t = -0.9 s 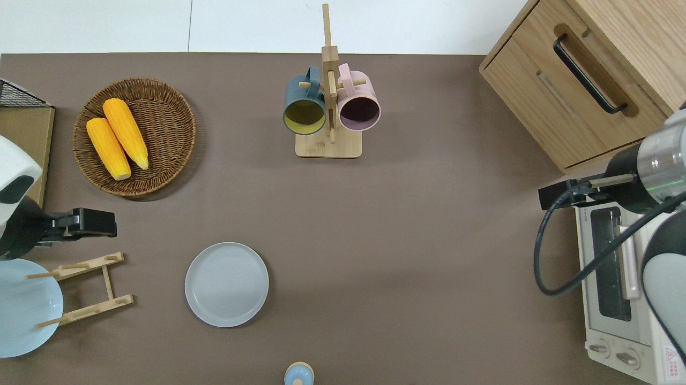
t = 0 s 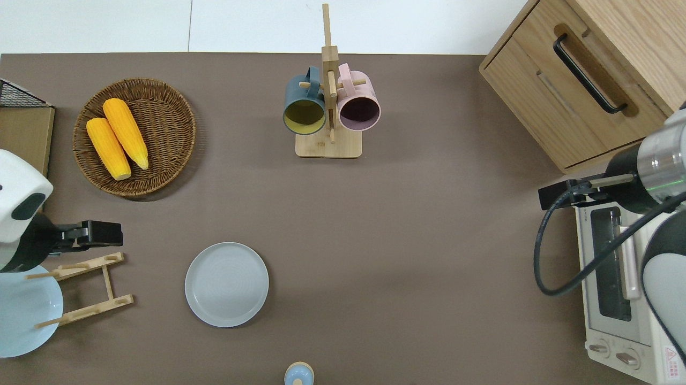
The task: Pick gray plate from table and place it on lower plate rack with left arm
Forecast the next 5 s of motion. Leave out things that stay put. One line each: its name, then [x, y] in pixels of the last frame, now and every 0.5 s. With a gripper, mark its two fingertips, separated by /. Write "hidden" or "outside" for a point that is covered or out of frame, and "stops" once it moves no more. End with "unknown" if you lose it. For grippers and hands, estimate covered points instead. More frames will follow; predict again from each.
gray plate: [226, 284] [226, 284] [226, 284] [226, 284] [226, 284] [227, 282] [229, 280] [215, 279] [170, 281] [126, 283] [93, 284]
left gripper: [121, 233]/[123, 237] [175, 255]/[176, 258] [191, 274]/[192, 276] [201, 281]/[200, 284] [214, 283]/[208, 286] [212, 281]/[206, 284] [209, 279]/[204, 282] [192, 277]/[188, 281] [147, 277]/[143, 282] [102, 278]/[98, 282] [71, 275]/[67, 280]

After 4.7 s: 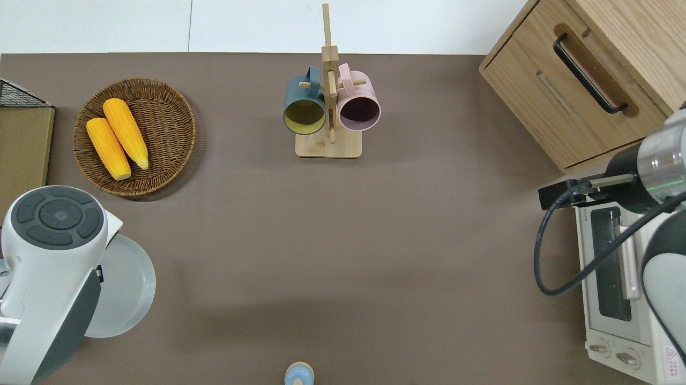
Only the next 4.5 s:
gray plate: [105, 284] [83, 284] [63, 284] [55, 277] [55, 275] [69, 282] [76, 286] [80, 294] stops
left gripper: [81, 278]/[77, 282] [62, 273]/[58, 277] [45, 267]/[42, 271] [43, 256]/[40, 260] [46, 251]/[43, 255] [64, 255]/[61, 259] [73, 258]/[70, 262] [85, 263]/[80, 268] [131, 248]/[124, 259] [175, 234]/[165, 250]

